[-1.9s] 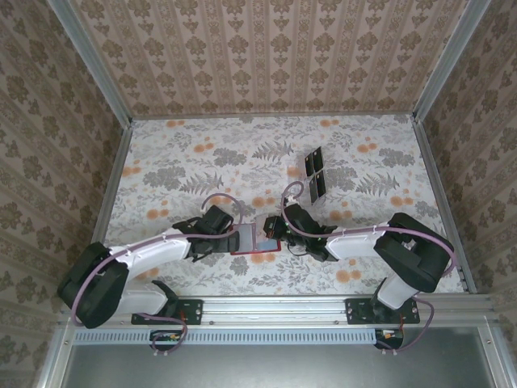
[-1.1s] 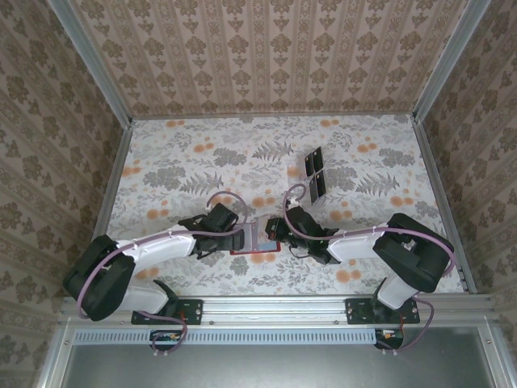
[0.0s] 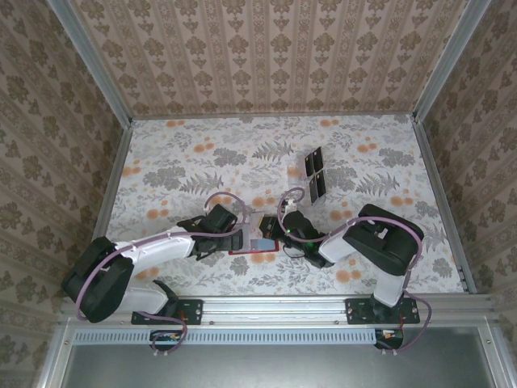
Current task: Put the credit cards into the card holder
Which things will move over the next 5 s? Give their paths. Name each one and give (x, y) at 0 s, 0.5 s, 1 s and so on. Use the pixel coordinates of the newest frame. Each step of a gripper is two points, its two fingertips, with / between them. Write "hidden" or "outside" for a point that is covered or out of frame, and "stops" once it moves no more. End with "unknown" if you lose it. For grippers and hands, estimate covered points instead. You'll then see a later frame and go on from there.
pale pink credit card: (260, 226) (256, 231) (257, 235) (257, 236) (254, 237) (249, 238) (247, 238) (246, 238) (244, 238) stops
robot's left gripper: (208, 239)/(235, 239) (208, 239)/(235, 239) (208, 239)/(235, 239) (208, 239)/(235, 239) (208, 239)/(235, 239) (207, 239)/(235, 238) (198, 232)/(226, 229) (193, 240)/(220, 236) stops
robot's right gripper: (261, 221)/(261, 221) (258, 227)/(258, 227) (261, 231)/(261, 231) (260, 233)/(261, 233) (256, 234)/(257, 234) (251, 233)/(252, 233) (249, 230)/(261, 231) (261, 230)/(262, 230) (256, 229)/(256, 229) (249, 232)/(250, 232) (240, 234)/(241, 234)

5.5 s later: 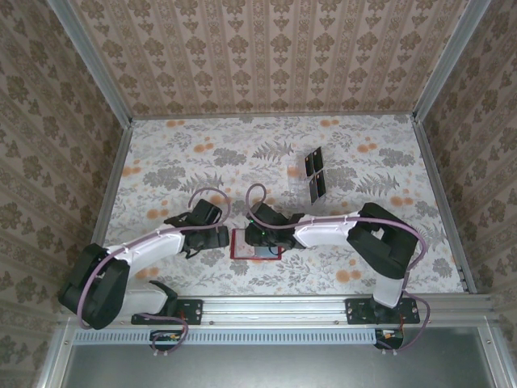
robot's left gripper: (193, 241)/(221, 237) (201, 239)/(228, 236) (207, 240)/(234, 239) (206, 241)/(233, 241) (206, 241)/(234, 241) (200, 241)/(228, 239) (196, 249)/(225, 247) stops
robot's right gripper: (249, 235)/(255, 236) (257, 231)/(260, 231) (257, 236)/(258, 236) (259, 243)/(260, 243) (253, 245)/(253, 245) (250, 244)/(250, 244) (258, 238)/(259, 238) (262, 233)/(262, 233) (263, 241)/(263, 241) (256, 244)/(257, 244) (251, 246)/(252, 246)

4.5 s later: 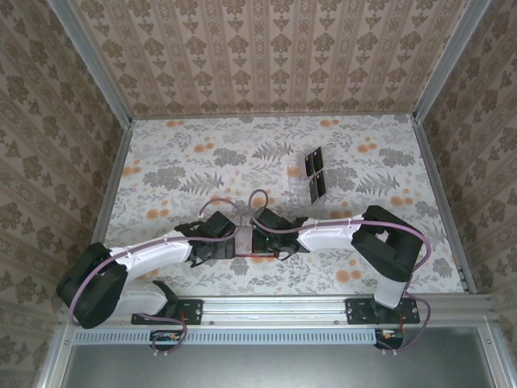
robot's left gripper: (199, 248)/(227, 248) (199, 248)/(228, 248) (199, 248)/(227, 248) (198, 241)/(225, 237) (197, 240)/(225, 236) (199, 240)/(226, 236) (203, 234)/(230, 230) (204, 232)/(231, 229) (206, 231)/(233, 229) (214, 241)/(241, 242) (222, 239)/(248, 241)
robot's right gripper: (256, 244)/(256, 244) (251, 246)/(252, 246) (247, 244)/(247, 244) (249, 241)/(250, 241) (253, 240)/(253, 240) (245, 234)/(253, 234) (254, 224)/(264, 222) (252, 228)/(262, 227) (244, 227)/(254, 228) stops

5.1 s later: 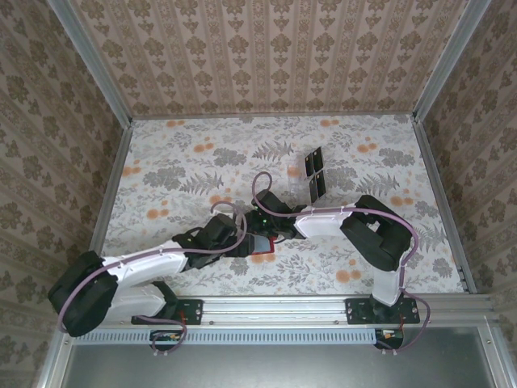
robot's left gripper: (223, 240)/(249, 241) (226, 237)/(253, 239) (223, 238)/(250, 241) (219, 240)/(247, 242) (219, 240)/(246, 242) (219, 240)/(246, 242) (199, 231)/(227, 228) (191, 233)/(218, 228) (194, 234)/(220, 227) (198, 239)/(225, 234) (200, 235)/(227, 231)
robot's right gripper: (244, 226)/(254, 228) (244, 225)/(254, 228) (244, 225)/(254, 228) (250, 224)/(262, 227) (252, 227)/(264, 230) (247, 227)/(257, 229) (234, 229)/(246, 231) (220, 232)/(232, 233) (232, 210)/(244, 211) (285, 166)/(292, 166) (302, 161)/(308, 160)

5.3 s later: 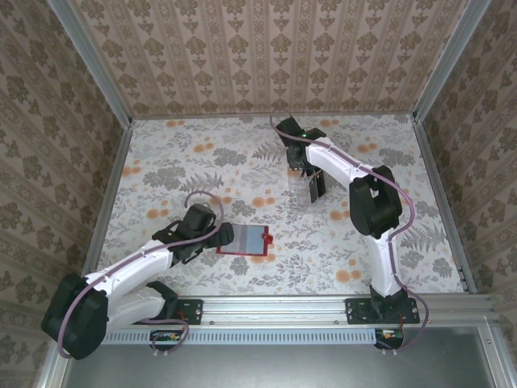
red card holder: (243, 240) (243, 240) (243, 240) (243, 240) (243, 240) (243, 240) (246, 239) (258, 231) (260, 232) (259, 231) (255, 232)
pale pink credit card: hidden hidden (294, 171) hidden hidden hidden hidden hidden (269, 227) (279, 226) (275, 223)
robot's left gripper: (200, 235)/(227, 231) (200, 235)/(227, 231) (200, 235)/(227, 231) (201, 236)/(227, 231) (198, 233)/(225, 228) (191, 229)/(219, 223) (191, 231)/(219, 226) (197, 228)/(225, 226) (211, 226)/(239, 228) (221, 227)/(248, 233) (215, 229)/(242, 233)
robot's right gripper: (303, 163)/(309, 162) (302, 165)/(305, 165) (302, 165)/(303, 165) (300, 160)/(301, 160) (272, 180)/(273, 180) (247, 225)/(248, 225) (253, 234)/(254, 234) (269, 225)/(269, 225) (267, 224)/(268, 224) (278, 226)/(279, 226) (277, 221)/(277, 221)

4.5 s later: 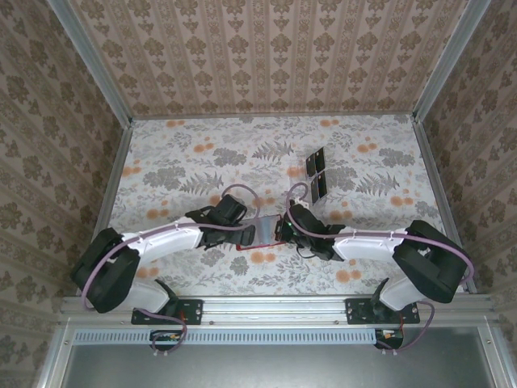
pale pink credit card: (279, 226) (275, 223) (271, 224) (266, 224) (265, 224) (266, 224) (270, 223) (267, 223) (264, 225) (262, 228) (262, 231)
robot's left gripper: (220, 227)/(247, 233) (215, 229)/(243, 234) (213, 226)/(241, 230) (210, 231)/(237, 233) (208, 227)/(236, 228) (211, 231)/(238, 233) stops
robot's right gripper: (278, 226)/(278, 226) (277, 221)/(277, 222) (272, 222)/(272, 222) (266, 222)/(267, 222) (266, 221)/(267, 221) (267, 221)/(268, 221) (271, 220)/(271, 220) (269, 221)/(269, 221) (265, 221)/(265, 222) (265, 225)/(266, 225) (267, 229)/(267, 229)

